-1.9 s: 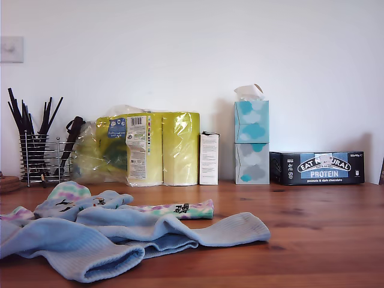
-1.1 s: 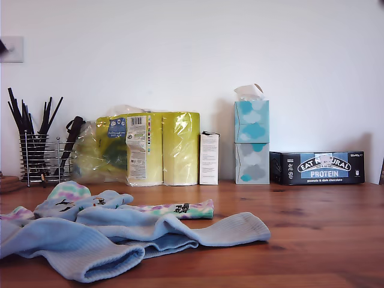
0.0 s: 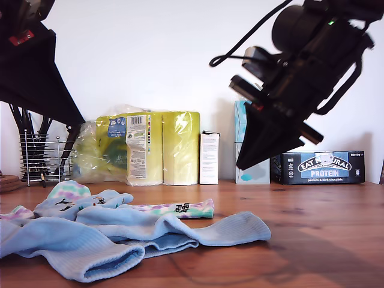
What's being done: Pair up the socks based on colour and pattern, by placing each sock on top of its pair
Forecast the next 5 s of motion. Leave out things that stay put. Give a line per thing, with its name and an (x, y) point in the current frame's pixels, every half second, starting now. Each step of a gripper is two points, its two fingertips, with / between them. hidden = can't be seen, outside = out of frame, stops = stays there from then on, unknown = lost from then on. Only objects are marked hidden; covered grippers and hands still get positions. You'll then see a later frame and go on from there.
plain light blue sock: (171, 228) (171, 228) (176, 228) (217, 227) (241, 225) (245, 224) (244, 225) (240, 233) (255, 226) (262, 235) (253, 265)
blue toucan-patterned sock: (120, 228) (120, 228) (122, 228) (144, 224) (152, 222) (152, 222) (152, 222) (155, 228) (164, 235) (168, 236) (168, 236)
left gripper: (80, 125)/(83, 122) (80, 125)/(83, 122) (80, 125)/(83, 122) (80, 125)/(83, 122) (80, 125)/(83, 122) (79, 126)/(82, 123) (74, 129)/(77, 126) (71, 132)/(73, 129) (70, 132)/(72, 129) (92, 145)/(95, 142) (130, 168)/(132, 164)
right gripper: (241, 169)/(238, 165) (244, 219)/(241, 215) (252, 232)/(248, 228) (293, 229)/(290, 225) (297, 206)/(294, 203) (221, 159)/(219, 156) (193, 204)/(191, 201) (189, 236)/(188, 232) (210, 219)/(209, 213) (232, 199)/(234, 196) (250, 195)/(257, 196)

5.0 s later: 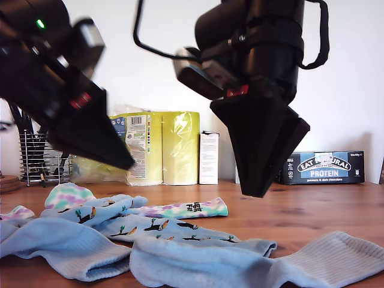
plain light blue sock: (253, 265) (253, 265) (253, 265) (251, 263) (243, 258) (234, 252) (229, 247) stops
blue toucan-patterned sock: (168, 236) (168, 236) (164, 234) (148, 226) (135, 225) (123, 224) (113, 223) stops
blue toucan-patterned sock: (64, 226) (64, 226) (63, 226) (62, 227) (59, 229) (56, 230) stops
pastel tie-dye sock with lettering: (133, 206) (133, 206) (133, 206) (133, 206) (129, 206) (126, 205) stops
left gripper: (130, 168)/(132, 164) (163, 219)/(164, 216) (166, 237)/(167, 233) (149, 228)/(150, 224) (133, 224)/(135, 221) (118, 220)/(120, 217) (108, 209)/(110, 206) (117, 164)/(119, 161) (104, 136)/(106, 133) (60, 182)/(62, 178) (42, 236)/(45, 227)
right gripper: (250, 195)/(257, 196) (259, 137)/(263, 137) (315, 150)/(319, 151) (311, 202)/(315, 203) (281, 212)/(285, 213) (252, 221)/(255, 223) (234, 213)/(238, 215) (242, 147)/(245, 149) (265, 60)/(269, 64) (304, 65)/(309, 71) (318, 64)/(323, 71)

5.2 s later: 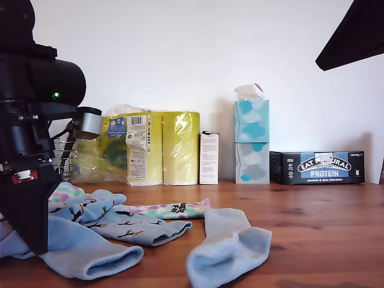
plain light blue sock: (68, 247) (93, 201) (161, 114) (175, 83) (184, 67) (204, 92) (235, 135) (237, 157) (239, 195) (241, 229) (241, 229)
left gripper: (41, 254)/(45, 243) (98, 183)/(100, 178) (166, 80)/(161, 81) (188, 39)/(183, 42) (197, 24)/(192, 28) (185, 60)/(178, 67) (158, 70)/(144, 97) (129, 93)/(121, 105) (137, 92)/(130, 103) (143, 90)/(137, 101) (115, 90)/(111, 96)
right gripper: (317, 63)/(323, 70) (310, 55)/(315, 61) (272, 48)/(286, 65) (226, 37)/(241, 62) (204, 40)/(217, 63) (206, 44)/(212, 48) (227, 86)/(235, 91) (226, 106)/(235, 111) (225, 146)/(242, 153) (230, 177)/(253, 186) (273, 153)/(295, 165)

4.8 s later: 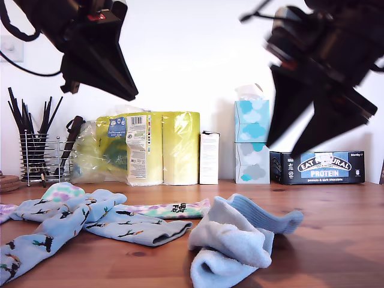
plain light blue sock: (241, 229) (241, 229) (238, 228) (228, 221) (217, 222) (217, 227) (217, 227) (217, 227) (221, 231) (232, 223) (242, 215)
left gripper: (136, 94)/(132, 100) (67, 83)/(64, 86) (53, 59)/(49, 62) (53, 53)/(49, 56) (52, 53)/(47, 57) (47, 55)/(42, 58) (47, 54)/(43, 57) (52, 50)/(48, 53) stops
right gripper: (268, 145)/(293, 156) (286, 172)/(298, 186) (274, 201)/(285, 216) (245, 178)/(250, 185) (218, 187)/(222, 191) (228, 187)/(238, 191) (247, 141)/(261, 140) (202, 191)/(231, 200) (220, 229)/(246, 228) (232, 217)/(253, 216) (245, 204)/(261, 203)

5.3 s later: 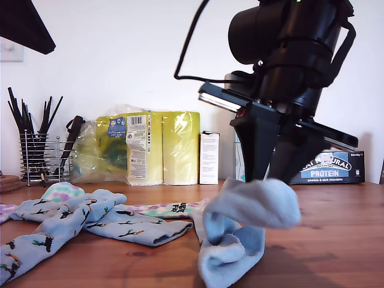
plain light blue sock: (249, 210) (265, 226) (281, 243) (276, 242) (259, 229) (232, 206) (251, 250) stops
blue toucan-patterned sock: (55, 232) (55, 232) (55, 232) (55, 232) (55, 232) (55, 232) (55, 232) (55, 232) (55, 232) (55, 232) (46, 229)
left gripper: (53, 49)/(49, 53) (53, 49)/(49, 53) (53, 49)/(49, 53) (54, 46)/(50, 50) (55, 44)/(50, 48) (49, 46)/(44, 50) (46, 48)/(41, 53) (51, 54)/(46, 57) (56, 59)/(51, 62) (65, 154)/(64, 154) (41, 230)/(44, 225)
right gripper: (253, 197)/(265, 196) (235, 189)/(253, 191) (217, 182)/(241, 186) (229, 196)/(245, 196) (238, 203)/(245, 199) (212, 181)/(221, 177) (213, 218)/(230, 209) (229, 161)/(242, 157) (246, 103)/(253, 106) (277, 62)/(282, 68) (298, 40)/(305, 47)

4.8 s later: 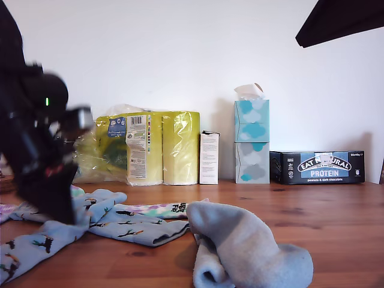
blue toucan-patterned sock: (113, 223) (112, 223) (110, 223) (108, 223) (109, 224) (99, 246) (78, 254) (78, 254) (88, 254) (113, 253) (138, 252)
blue toucan-patterned sock: (55, 233) (33, 223) (18, 220) (23, 237) (22, 237) (23, 235) stops
left gripper: (71, 224)/(73, 221) (9, 231)/(12, 225) (13, 209)/(13, 204) (106, 196)/(108, 193) (143, 229)/(145, 225) (101, 269)/(105, 266) (56, 265)/(62, 264) (91, 226)/(94, 221) (94, 219)/(96, 215) (126, 225)/(128, 221) (157, 231)/(159, 227)
right gripper: (297, 40)/(303, 47) (300, 41)/(306, 48) (300, 43)/(306, 49) (301, 47)/(307, 53) (301, 48)/(306, 54) (297, 42)/(303, 49) (292, 38)/(298, 44) (292, 41)/(298, 48) (295, 46)/(301, 52) outside outside

